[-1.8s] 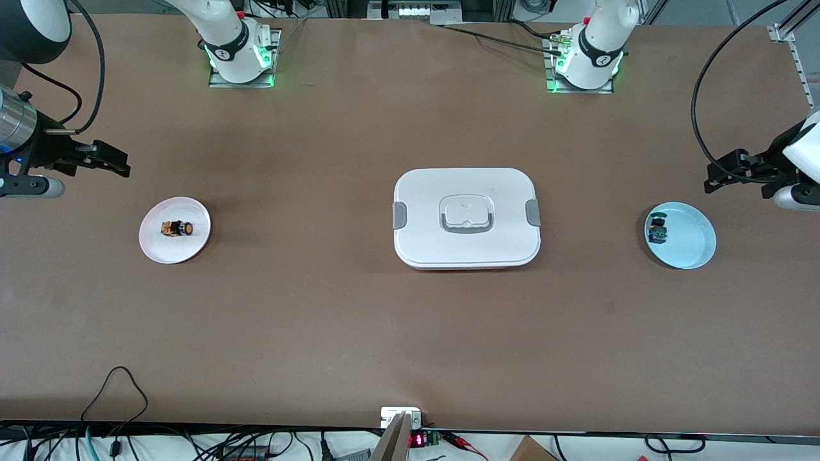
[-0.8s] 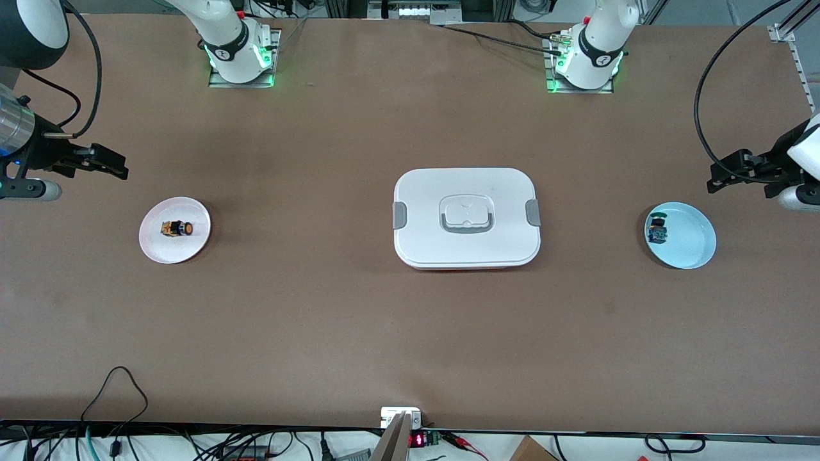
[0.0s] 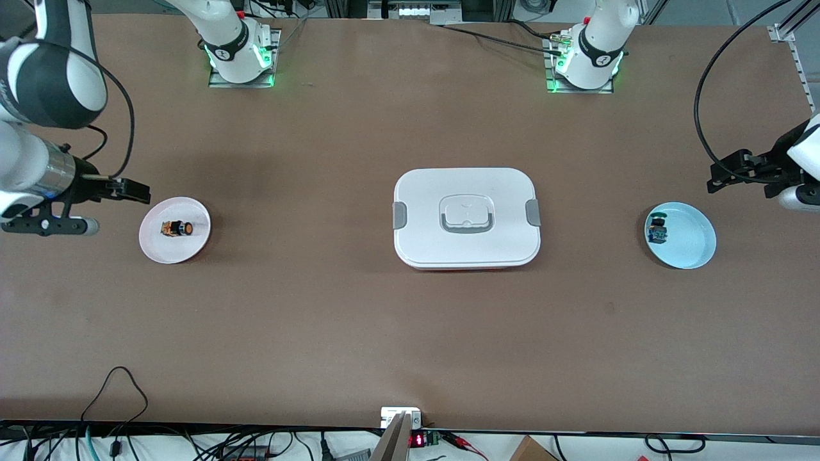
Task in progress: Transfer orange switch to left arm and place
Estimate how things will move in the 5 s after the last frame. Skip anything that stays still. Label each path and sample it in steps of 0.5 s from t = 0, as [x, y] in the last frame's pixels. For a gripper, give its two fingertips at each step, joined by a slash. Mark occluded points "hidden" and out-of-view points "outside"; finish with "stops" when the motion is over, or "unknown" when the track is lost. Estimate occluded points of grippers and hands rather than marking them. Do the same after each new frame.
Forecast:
robot's right gripper: [100, 197]/[145, 199] [119, 217]/[160, 220] [120, 218]/[158, 222] [140, 219]/[176, 220] [150, 221]/[185, 220] [148, 225]/[182, 224] [148, 229]/[182, 228] [150, 231]/[184, 230] [153, 234]/[186, 232] stops

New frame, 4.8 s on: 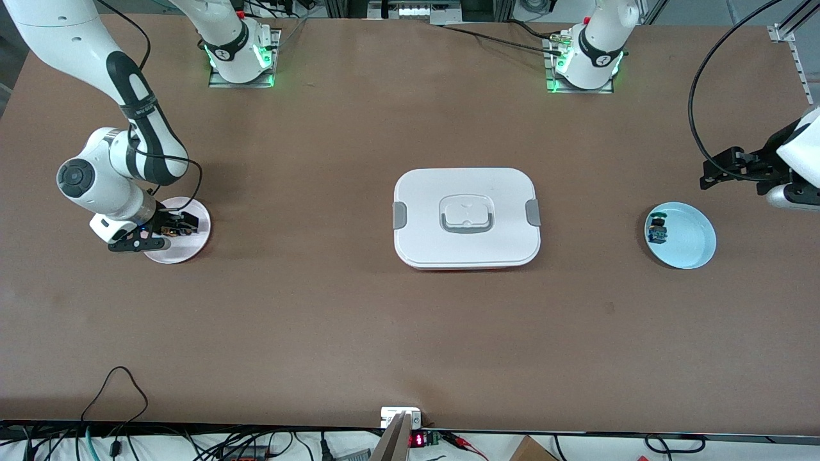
orange and black switch: [177, 228] [176, 226] [176, 223] [187, 217] [239, 197] [290, 177] [351, 157] [414, 136] [433, 136] stops
robot's left gripper: [703, 184]/[755, 190] [702, 184]/[754, 190] [693, 183]/[745, 190] [680, 186]/[730, 194] [652, 175]/[691, 187] [634, 178]/[637, 189] [585, 207]/[571, 204] [492, 186]/[485, 181] [471, 128]/[469, 136] [453, 128]/[453, 138] [434, 131]/[437, 141]
robot's right gripper: [159, 233]/[192, 230] [162, 233]/[186, 230] [167, 230]/[191, 226] [158, 229]/[183, 223] [175, 231]/[202, 219] [263, 204]/[283, 178] [374, 165]/[380, 126] [425, 154]/[423, 114] [440, 158]/[439, 117] stops

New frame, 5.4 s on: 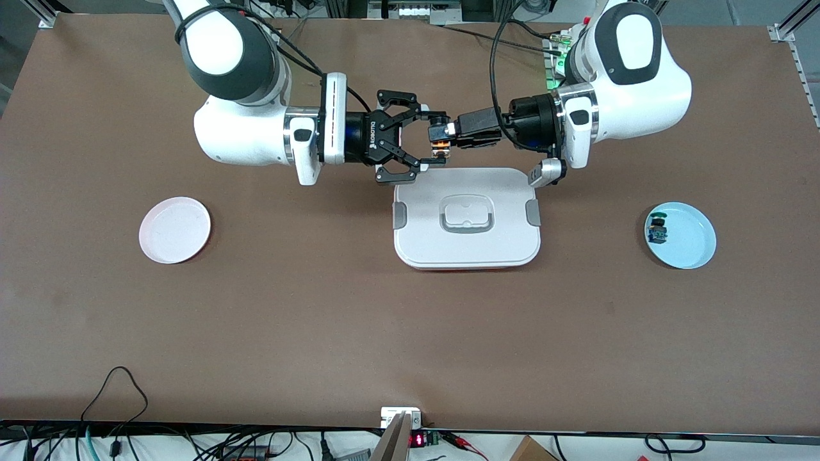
orange and black switch: [439, 140] [442, 142] [454, 151] [501, 171] [607, 187] [669, 203] [691, 220] [690, 230] [691, 235] stops
robot's left gripper: [428, 135]/[431, 143] [428, 138]/[431, 145] [443, 150]/[444, 157] [488, 169]/[494, 176] [600, 182]/[611, 187] [671, 205]/[686, 208] [683, 221]/[698, 223] [680, 231]/[696, 233] [682, 236]/[699, 238] [693, 245]/[730, 250] [732, 257]/[776, 266]
robot's right gripper: [447, 160]/[447, 119] [447, 161]/[448, 121] [434, 176]/[436, 121] [368, 203]/[369, 148] [310, 212]/[312, 161] [269, 206]/[282, 170] [220, 206]/[249, 187] [148, 201]/[190, 193] [85, 198]/[134, 195] [78, 191]/[123, 191] [80, 185]/[127, 186]

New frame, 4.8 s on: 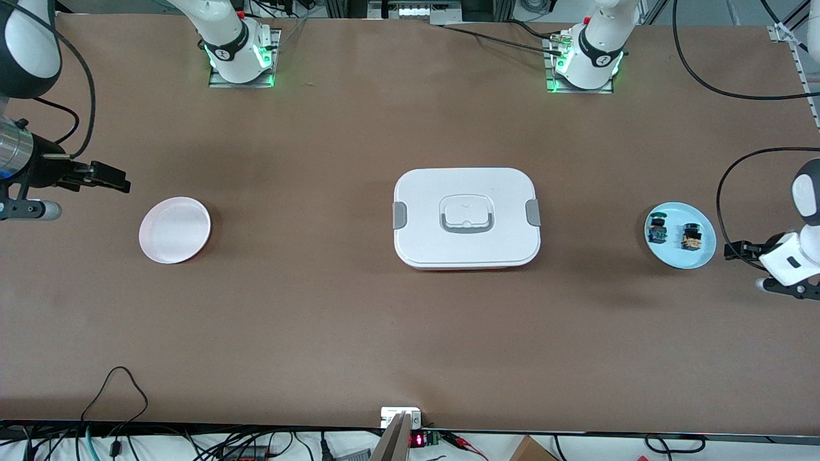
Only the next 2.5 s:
robot's left gripper: [728, 257]/[771, 264] [728, 253]/[775, 264] [724, 230]/[778, 245] [730, 194]/[783, 203] [714, 172]/[765, 177] [714, 168]/[764, 170]

